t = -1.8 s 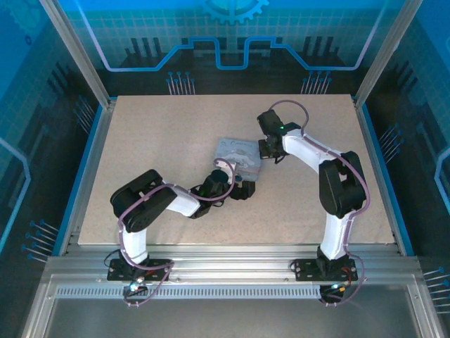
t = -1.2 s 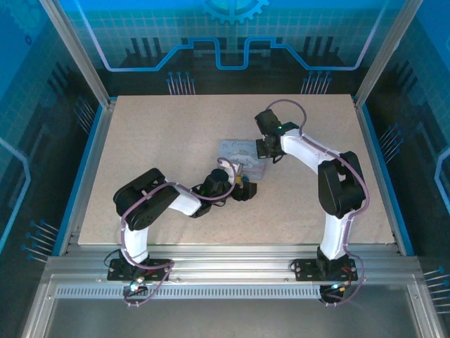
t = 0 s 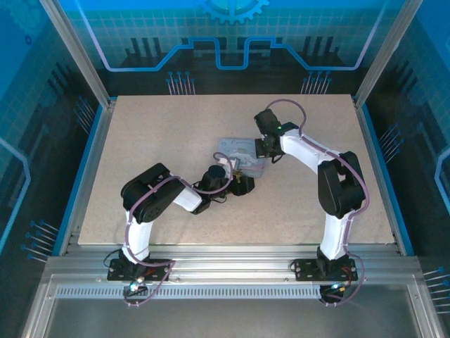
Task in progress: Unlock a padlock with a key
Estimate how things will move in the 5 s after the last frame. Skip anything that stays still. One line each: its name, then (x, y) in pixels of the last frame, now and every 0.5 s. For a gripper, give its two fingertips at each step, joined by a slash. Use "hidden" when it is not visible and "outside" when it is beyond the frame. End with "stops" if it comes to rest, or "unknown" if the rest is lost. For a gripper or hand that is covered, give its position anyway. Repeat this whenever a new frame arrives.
robot's left gripper: (243, 174)/(254, 177) (239, 175)/(246, 177) (237, 177)/(241, 178) (237, 179)/(238, 179) (237, 180)/(238, 180) (236, 179)/(237, 179) (234, 179)/(235, 179) (234, 178)/(235, 178) (236, 177)/(236, 176) (236, 174)/(237, 174) (237, 173)/(237, 173)
robot's right gripper: (268, 150)/(268, 150) (266, 151)/(267, 151) (266, 151)/(267, 151) (265, 151)/(266, 151) (259, 146)/(259, 146) (257, 145)/(258, 145) (256, 145)/(256, 145) (267, 150)/(267, 150) (273, 166)/(274, 166) (270, 175)/(270, 175) (265, 170)/(265, 170)

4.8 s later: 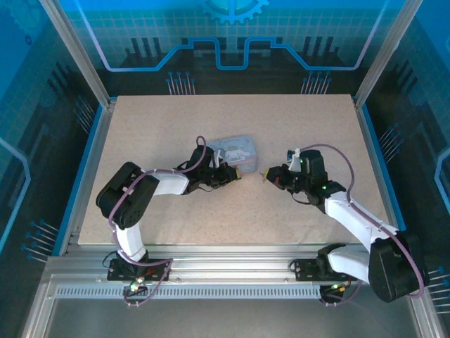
small metal keys on a ring: (264, 176) (257, 180) (252, 184) (251, 181) (248, 179) (246, 179) (246, 179) (245, 177) (245, 176) stops
robot's left gripper: (237, 173)/(237, 173) (237, 172)/(238, 172) (238, 170)/(239, 169) (239, 168)/(239, 168) (239, 168)/(239, 168) (239, 168)/(239, 167) stops
robot's right gripper: (267, 173)/(267, 173) (263, 174)/(263, 175) (254, 181)/(254, 181) (255, 178)/(255, 178) (249, 178)/(249, 178) (249, 177)/(249, 177) (250, 178)/(250, 178) (249, 177)/(249, 177) (248, 175)/(248, 175) stops

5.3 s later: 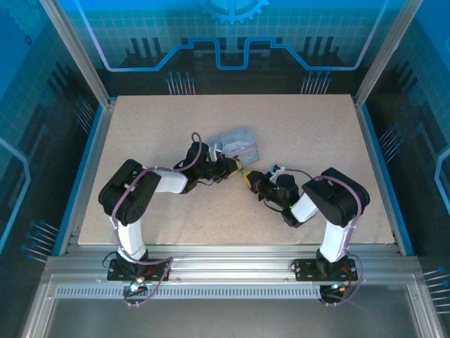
translucent blue plastic box: (233, 149) (231, 147) (229, 146) (230, 148) (234, 152) (234, 153) (235, 155) stops
small padlock: (238, 163) (237, 161) (235, 160) (236, 163) (238, 169) (237, 171) (237, 171) (237, 172) (237, 172) hidden hidden
small metal keys on a ring: (243, 173) (241, 170) (239, 168) (240, 171) (241, 178) (240, 180) (240, 180) (239, 181) (239, 180) hidden hidden
robot's left gripper: (239, 164)/(240, 164) (239, 164)/(239, 164) (236, 162)/(236, 162) (235, 163)/(236, 162) (238, 171)/(239, 170) stops
robot's right gripper: (247, 173)/(247, 173) (245, 171)/(245, 171) (242, 168)/(242, 168) (242, 168)/(242, 169) (249, 174)/(250, 178) (264, 177)/(265, 182) (268, 180)/(276, 187) (254, 182)/(270, 183) (245, 185)/(257, 182) (240, 182)/(250, 180) (239, 181)/(248, 179)

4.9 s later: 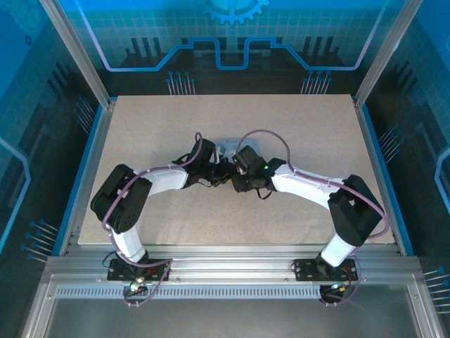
robot's left gripper: (237, 172)/(238, 172) (237, 171)/(238, 171) (237, 170)/(238, 170) (237, 171)/(237, 171) (231, 178)/(234, 176) (225, 180)/(232, 176) (218, 177)/(225, 173) (215, 177)/(223, 173) stops
robot's right gripper: (239, 181)/(248, 178) (239, 181)/(247, 178) (242, 178)/(243, 178) (241, 179)/(242, 179) (238, 185)/(238, 185) (237, 186)/(237, 186) (240, 186)/(240, 186) (243, 184)/(243, 184) stops

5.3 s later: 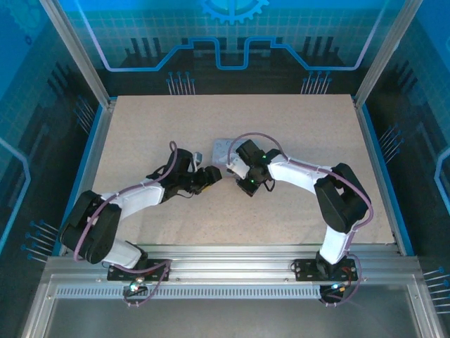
translucent blue plastic box: (235, 158) (235, 158) (235, 158) (235, 158) (234, 158) (234, 158) (232, 158) (231, 157) (230, 157) (228, 157) (226, 156)
robot's left gripper: (209, 180)/(220, 174) (206, 186)/(217, 180) (206, 187)/(217, 181) stops
robot's right gripper: (246, 185)/(246, 185) (247, 185)/(247, 185) (247, 184)/(247, 184) (246, 180)/(246, 180) (246, 182)/(246, 182) (244, 181)/(244, 180) (243, 181)/(243, 181) (240, 178)/(240, 178) (239, 178)/(239, 178) (235, 178)/(235, 178) (231, 175)/(231, 175)

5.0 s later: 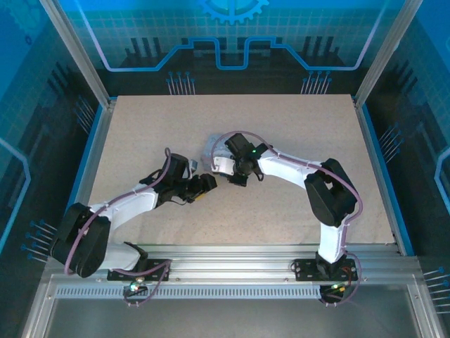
robot's left gripper: (203, 189)/(215, 183) (202, 189)/(214, 183) (198, 188)/(210, 181) (183, 167)/(194, 159) (186, 159)/(193, 154) (190, 160)/(196, 156) (191, 158)/(196, 154) (192, 157)/(198, 154) (192, 157)/(198, 153) (192, 155)/(197, 152) (197, 159)/(202, 155)
robot's right gripper: (231, 175)/(231, 175) (232, 176)/(232, 175) (227, 174)/(227, 174) (231, 180)/(231, 180) (230, 180)/(230, 180) (229, 181)/(230, 180) (232, 179)/(232, 178) (231, 177)/(231, 177) (233, 175)/(233, 175) (232, 174)/(232, 174) (231, 166)/(231, 166)

